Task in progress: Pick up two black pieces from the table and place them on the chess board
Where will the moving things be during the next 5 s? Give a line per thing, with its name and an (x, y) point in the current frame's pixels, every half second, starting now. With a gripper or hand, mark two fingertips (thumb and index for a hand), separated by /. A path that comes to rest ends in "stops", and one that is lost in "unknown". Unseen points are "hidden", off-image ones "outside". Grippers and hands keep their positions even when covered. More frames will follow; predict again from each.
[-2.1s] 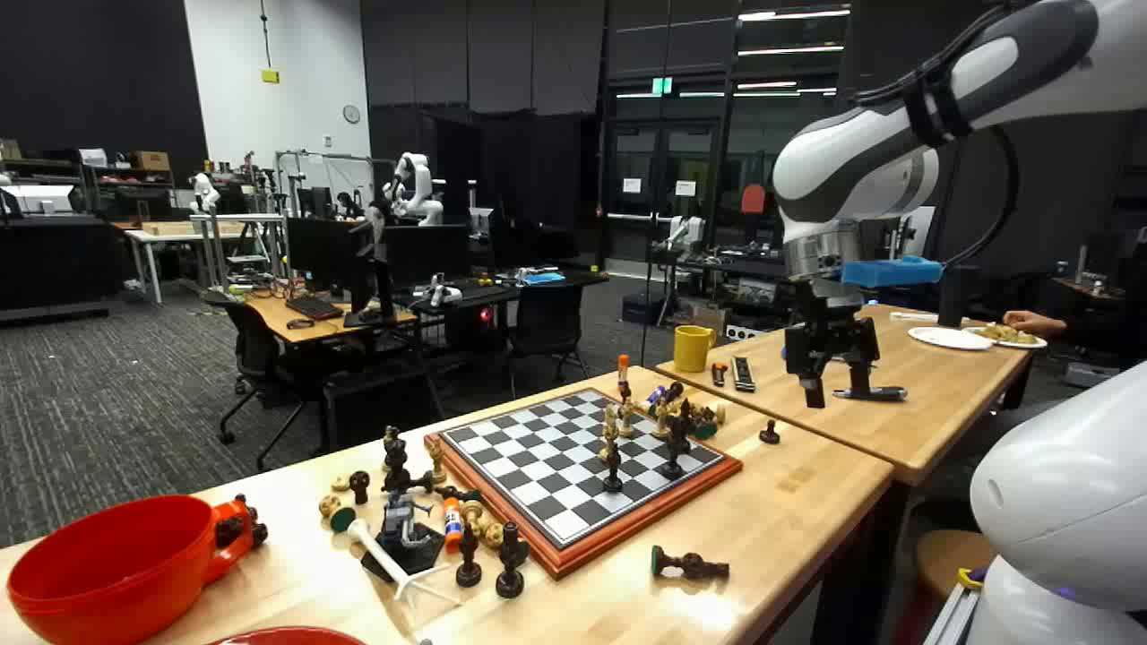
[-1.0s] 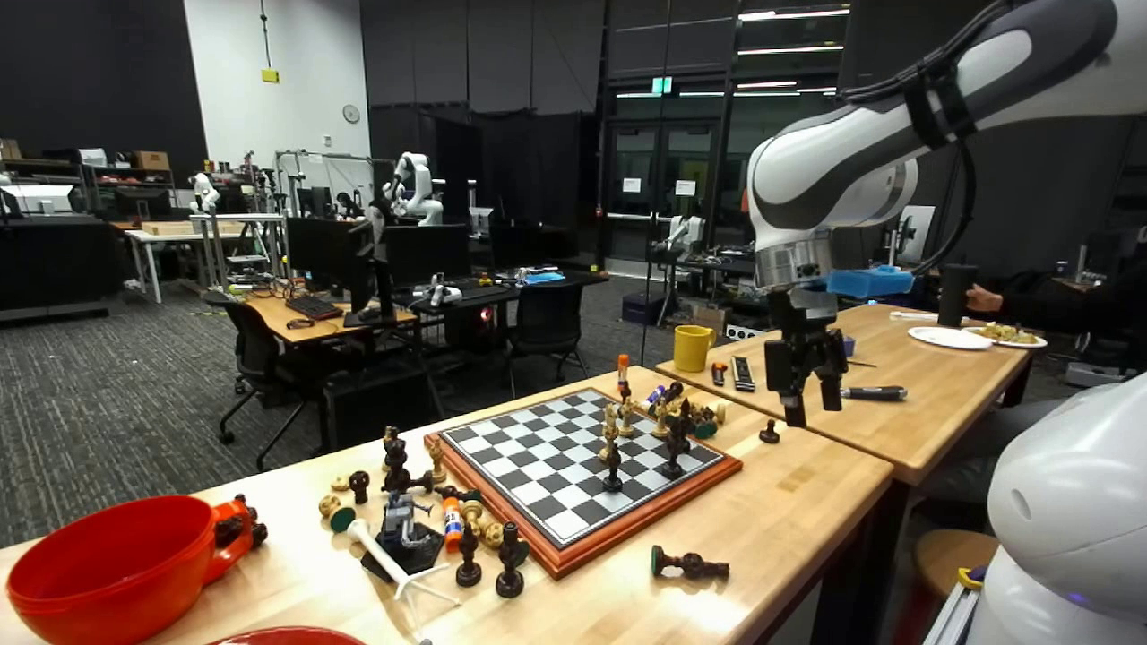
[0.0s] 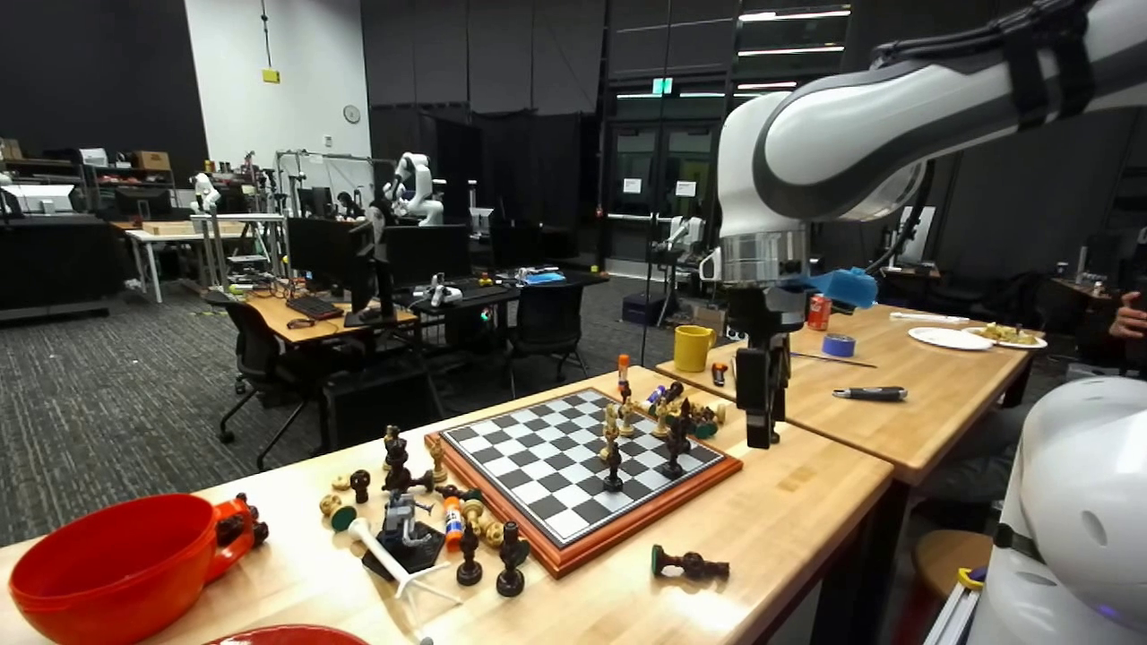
black tumbler: (1102, 326) hidden hidden hidden hidden hidden (986, 265) (961, 283) (950, 291) stops
black robot gripper: (758, 446)/(776, 419) (755, 452)/(772, 424) (740, 479)/(751, 443) (722, 512)/(726, 466) (719, 514)/(723, 468) (721, 518)/(725, 469) (729, 529)/(731, 474) (726, 548)/(728, 485) (722, 559)/(727, 497) stops
human hand: (1127, 301)/(1116, 312) outside outside outside outside outside (1002, 262)/(995, 271) (979, 277)/(972, 284) (969, 286)/(962, 292) stops

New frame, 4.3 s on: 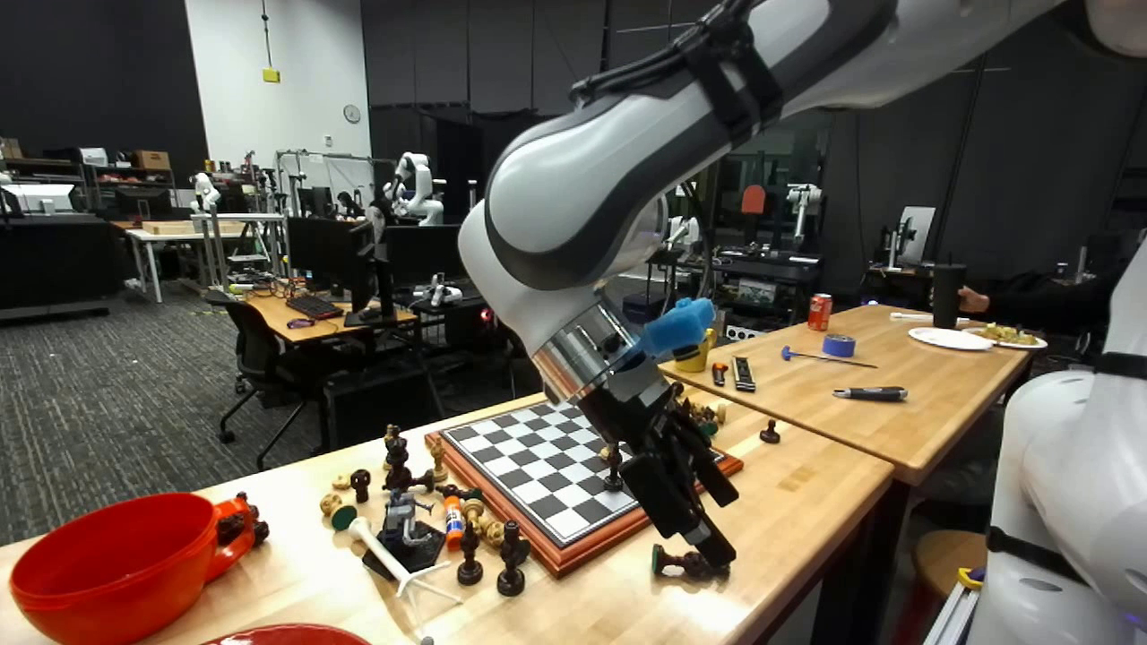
black robot gripper: (722, 561)/(728, 500) (722, 560)/(728, 499) (722, 559)/(728, 498) (722, 559)/(728, 498) (668, 622)/(689, 550) (580, 642)/(625, 567) (534, 595)/(593, 529) (521, 578)/(584, 520) (511, 567)/(577, 515) (505, 563)/(568, 517) (499, 562)/(559, 522)
human hand: (964, 290)/(957, 296) (964, 291)/(957, 296) (964, 292)/(957, 297) (981, 296)/(973, 297) (1015, 319)/(1006, 319) (1020, 312)/(1012, 314) (1028, 288)/(1019, 293) (1025, 290)/(1016, 295) (1021, 296)/(1012, 300) (1014, 299)/(1004, 301) (1006, 301)/(995, 301)

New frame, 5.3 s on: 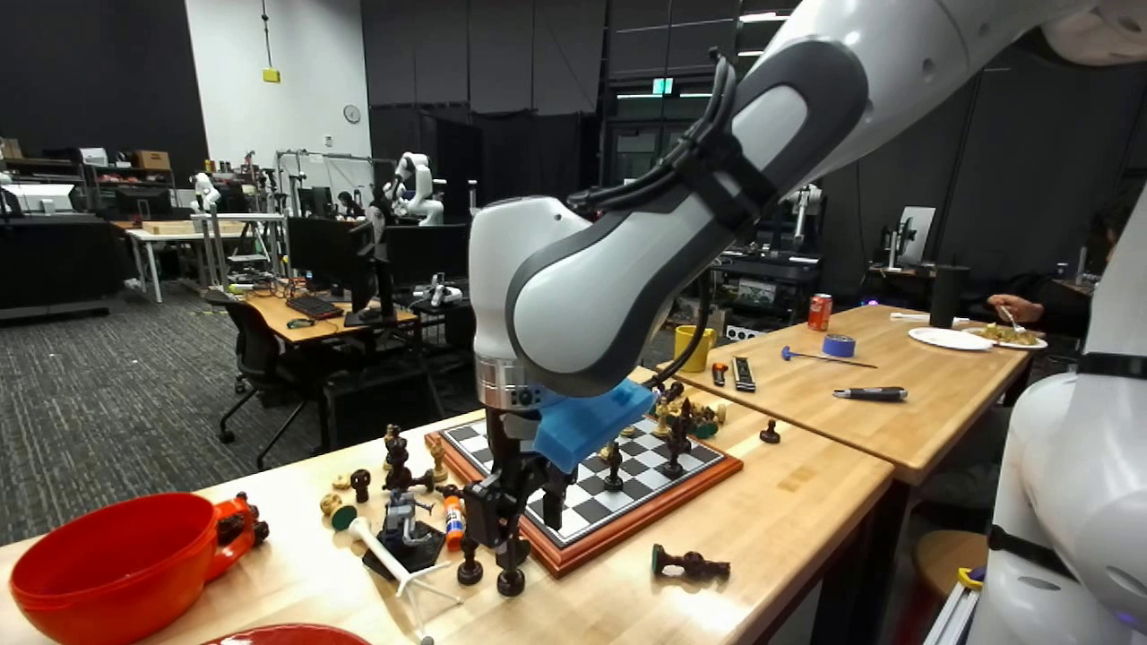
black chess piece: (511, 561) (507, 557) (500, 555) (500, 555) (500, 555) (497, 556) (506, 556) (526, 552) (538, 495) (547, 439) (550, 435)
black robot gripper: (495, 561)/(552, 525) (503, 553)/(521, 539) (498, 548)/(514, 536) (485, 562)/(527, 533) (466, 568)/(527, 527) (474, 556)/(511, 530) (498, 545)/(512, 534) (519, 542)/(532, 531) (531, 484)/(544, 475) (541, 431)/(552, 424) (545, 428)/(556, 421)
human hand: (1000, 303)/(989, 301) (1033, 299)/(1024, 304) (1018, 296)/(1009, 292) (1022, 294)/(1013, 294) (1027, 295)/(1017, 297) (1020, 302)/(1011, 299) (1015, 309)/(1005, 304) (1019, 313)/(1008, 309) (998, 312)/(986, 310) (995, 306)/(984, 306) (1007, 297)/(997, 297)

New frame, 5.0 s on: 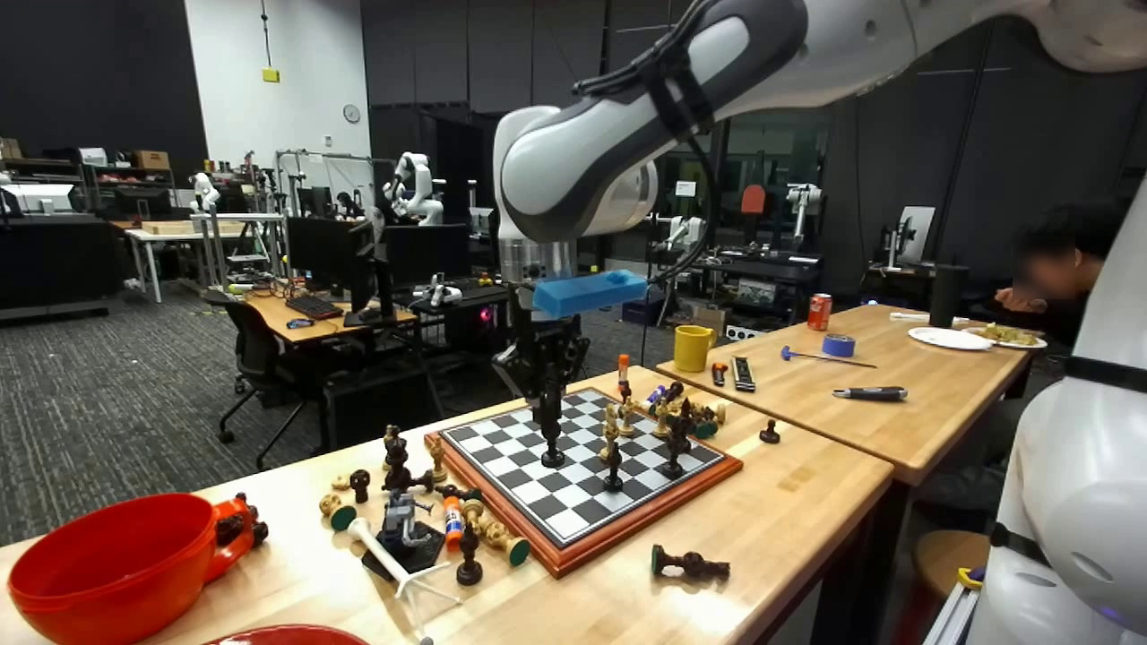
black chess piece: (550, 435) (545, 461) (544, 475) stops
black robot gripper: (545, 428)/(556, 421) (538, 454)/(550, 447) (528, 458)/(551, 451) (506, 471)/(554, 455) (499, 519)/(565, 481) (489, 572)/(562, 514) (470, 619)/(548, 547) (447, 613)/(527, 541) (418, 544)/(496, 491) (375, 477)/(456, 443) (354, 457)/(439, 430)

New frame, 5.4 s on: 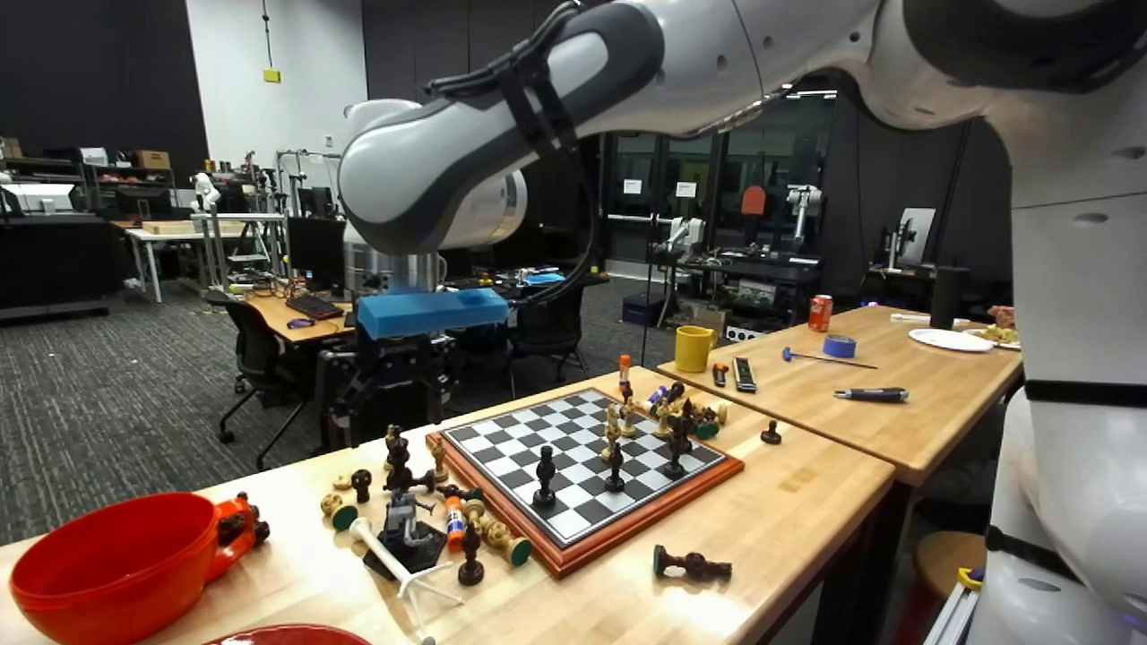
black robot gripper: (353, 450)/(437, 426) (354, 450)/(427, 430) (354, 451)/(417, 434) (362, 448)/(407, 436) (385, 437)/(396, 432) (384, 437)/(399, 432) (360, 444)/(422, 430) (353, 447)/(433, 429) (357, 445)/(425, 429) (364, 439)/(407, 428) (372, 433)/(388, 427)

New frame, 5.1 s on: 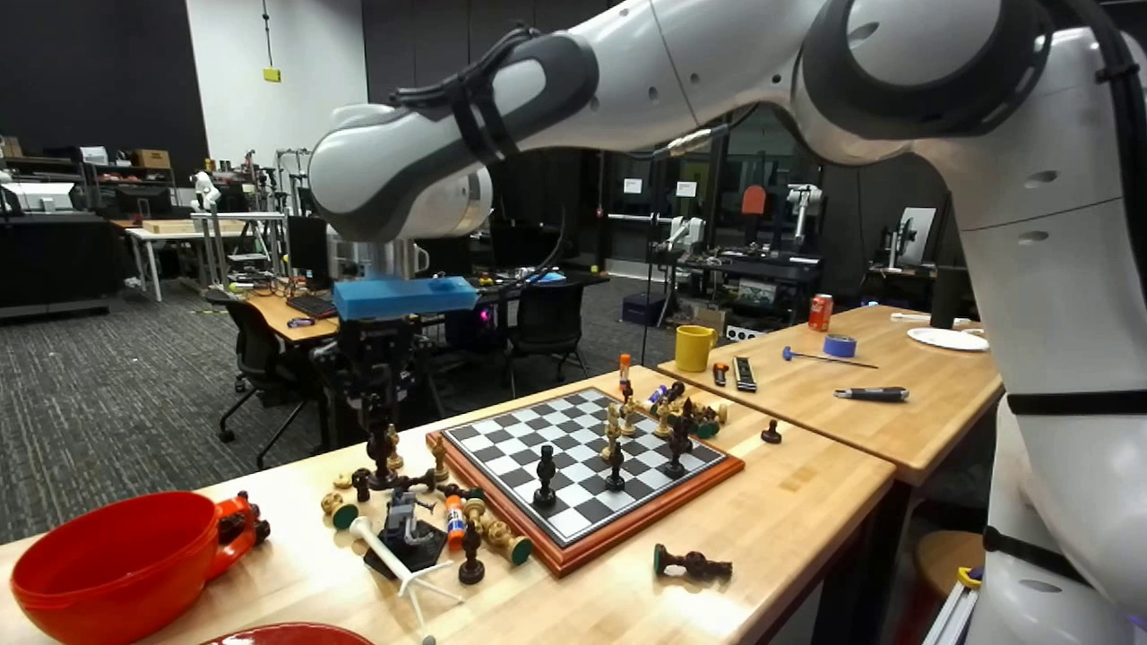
tall black chess piece: (380, 448) (429, 358) (486, 315) (506, 347) (510, 375) (517, 393) (519, 406) (513, 414) stops
black robot gripper: (373, 432)/(385, 426) (423, 343)/(436, 339) (480, 301)/(492, 297) (499, 332)/(511, 328) (503, 359)/(516, 355) (510, 378)/(522, 374) (510, 391)/(523, 388) (504, 396)/(518, 393) (480, 376)/(514, 371) (455, 356)/(511, 350) (441, 344)/(509, 337)

